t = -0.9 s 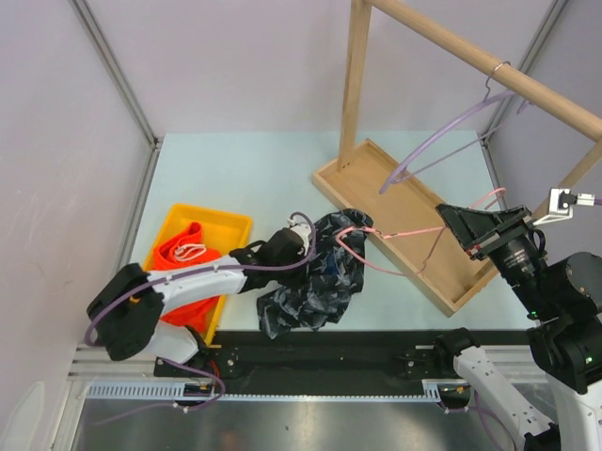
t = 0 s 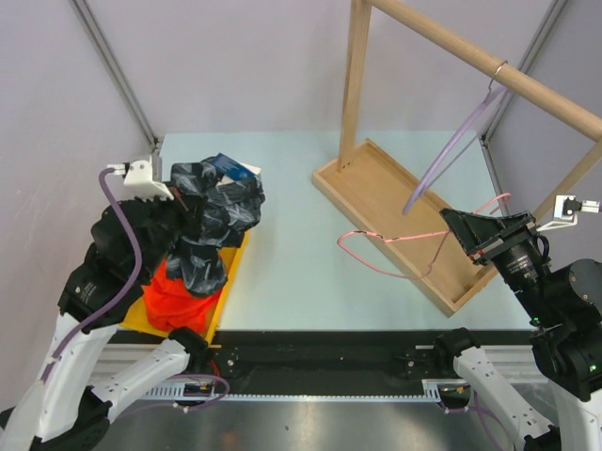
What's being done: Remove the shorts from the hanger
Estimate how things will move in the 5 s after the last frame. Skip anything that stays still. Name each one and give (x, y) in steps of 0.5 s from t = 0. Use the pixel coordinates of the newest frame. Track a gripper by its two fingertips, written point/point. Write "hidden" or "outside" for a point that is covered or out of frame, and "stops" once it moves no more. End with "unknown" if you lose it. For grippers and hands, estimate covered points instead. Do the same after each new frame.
dark patterned shorts: (213, 218) (195, 246) (196, 253) stops
pink wire hanger: (417, 243) (417, 243) (417, 243) (416, 244) (416, 245) (412, 249) (405, 255) (400, 261) (360, 233) (322, 174) (364, 117)
robot's left gripper: (206, 194)/(206, 194) (187, 218)/(187, 218) (203, 244)/(203, 244) (183, 212)/(208, 202) (253, 197)/(263, 219) (310, 228)/(316, 277) (356, 256)/(365, 287) (360, 274)/(360, 274) (313, 278)/(313, 278) (277, 226)/(277, 226) (321, 164)/(321, 164)
robot's right gripper: (442, 207)/(443, 207) (442, 207)/(443, 207) (442, 207)/(443, 207) (442, 207)/(443, 207) (443, 208)/(443, 208) (435, 211)/(436, 211) (429, 219)/(430, 219) (426, 222)/(433, 223) (442, 228)/(462, 229) (507, 238)/(518, 244) (506, 238)/(513, 246)

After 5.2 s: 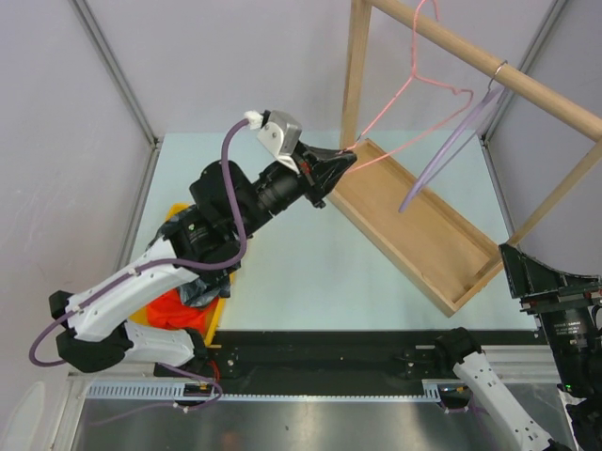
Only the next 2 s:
pink wire hanger: (409, 105) (447, 134) (455, 141) stops
robot's left gripper: (353, 153)/(353, 153) (397, 167)/(397, 167) (370, 168)/(393, 184) (303, 186)/(327, 211) (293, 246)/(315, 262)
robot's right gripper: (503, 240)/(510, 248) (503, 241)/(508, 248) (502, 241)/(506, 248) (422, 224)/(441, 229) (360, 292)/(371, 283)

